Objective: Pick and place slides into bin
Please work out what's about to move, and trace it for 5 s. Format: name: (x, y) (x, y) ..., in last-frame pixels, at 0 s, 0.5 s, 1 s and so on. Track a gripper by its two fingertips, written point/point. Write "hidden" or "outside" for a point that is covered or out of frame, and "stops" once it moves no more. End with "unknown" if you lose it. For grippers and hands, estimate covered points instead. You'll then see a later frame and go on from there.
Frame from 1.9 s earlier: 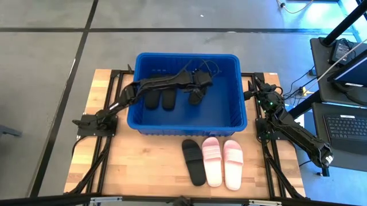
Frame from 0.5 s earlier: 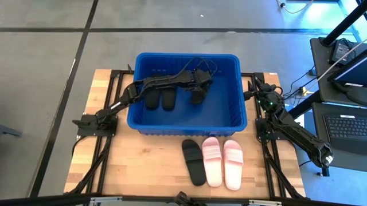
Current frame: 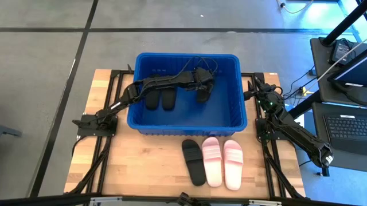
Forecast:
black slide sandal: (205, 85) (205, 86) (204, 88) (204, 90) stops
left gripper: (208, 81)/(208, 83) (208, 81)/(208, 84) (207, 83)/(207, 85) (206, 84)/(206, 87) (205, 81)/(205, 88) (205, 78)/(205, 90) (204, 77)/(203, 92) (193, 118)/(188, 133) (195, 153)/(188, 167) stops

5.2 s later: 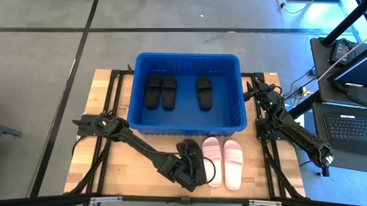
black slide sandal: (194, 162) (194, 162) (193, 161) (193, 160) (192, 168) (198, 142) (204, 99) (211, 85) (212, 81) (213, 79) (214, 79)
left gripper: (196, 155)/(188, 167) (194, 153)/(189, 163) (194, 154)/(190, 160) (193, 154)/(191, 158) (193, 161)/(191, 164) (197, 135)/(196, 138) (203, 92)/(202, 95) (211, 79)/(211, 82) (212, 75)/(212, 78) stops
right gripper: (247, 81)/(254, 76) (247, 81)/(254, 76) (247, 81)/(254, 76) (247, 81)/(254, 76) (247, 81)/(254, 76) (247, 81)/(254, 76) (247, 81)/(254, 76) (246, 81)/(254, 76) (255, 73)/(262, 69) (246, 74)/(251, 68) (235, 77)/(239, 69)

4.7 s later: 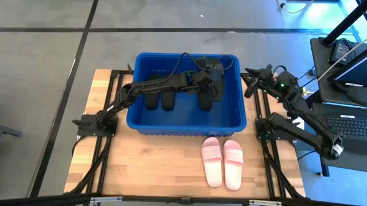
black slide sandal: (214, 79) (214, 79) (215, 79) (215, 79) (216, 79) (218, 79) (219, 82) (220, 87) (222, 90) stops
left gripper: (213, 74)/(213, 77) (214, 74)/(214, 77) (214, 74)/(214, 77) (214, 73)/(214, 77) (213, 72)/(213, 79) (211, 71)/(212, 82) (209, 70)/(210, 83) stops
right gripper: (240, 76)/(245, 68) (231, 78)/(235, 69) (222, 81)/(225, 70) (218, 80)/(220, 74) (219, 79)/(220, 76) (220, 78)/(221, 76) (219, 79)/(220, 77) (219, 84)/(220, 81) (220, 86)/(221, 84) stops

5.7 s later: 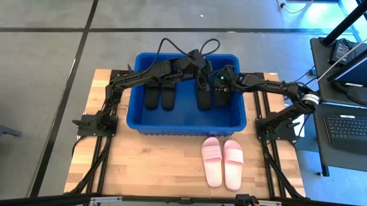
pink slide sandal: (233, 164) (233, 164) (233, 164) (233, 164) (233, 164) (233, 164) (233, 164) (233, 164) (233, 164) (233, 166) (240, 178)
left gripper: (209, 71)/(210, 84) (209, 71)/(210, 84) (210, 70)/(211, 84) (212, 72)/(212, 85) (193, 74)/(193, 88) (161, 95)/(163, 107) (150, 108)/(151, 119) (151, 112)/(150, 121) stops
right gripper: (221, 86)/(221, 84) (220, 88)/(220, 84) (221, 88)/(223, 78) (233, 81)/(235, 69) (239, 92)/(240, 81) (236, 115)/(233, 103) (238, 144)/(235, 132) (236, 164)/(237, 152) (232, 167)/(234, 156) (231, 164)/(233, 158) (237, 172)/(238, 169)

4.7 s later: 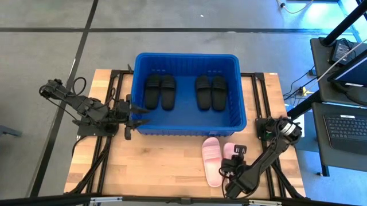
pink slide sandal: (233, 167) (245, 185) (235, 138) (224, 91) (218, 85) (221, 94) (222, 101) (222, 106) (223, 110) stops
right gripper: (232, 163)/(232, 160) (241, 179)/(241, 176) (231, 133)/(232, 130) (222, 88)/(222, 85) (217, 82)/(217, 79) (219, 91)/(219, 88) (220, 97)/(220, 94) (221, 102)/(221, 99) stops

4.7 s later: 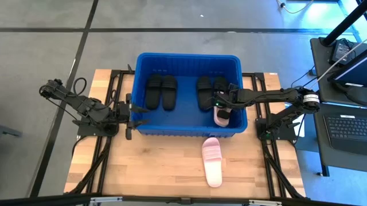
right gripper: (222, 104)/(222, 101) (222, 105)/(222, 102) (222, 106)/(222, 102) (222, 106)/(222, 101) (222, 105)/(222, 96) (220, 101)/(221, 90) (218, 108)/(219, 96) (219, 139)/(220, 127) (215, 167)/(219, 154) (211, 166)/(214, 154) (211, 161)/(212, 156)

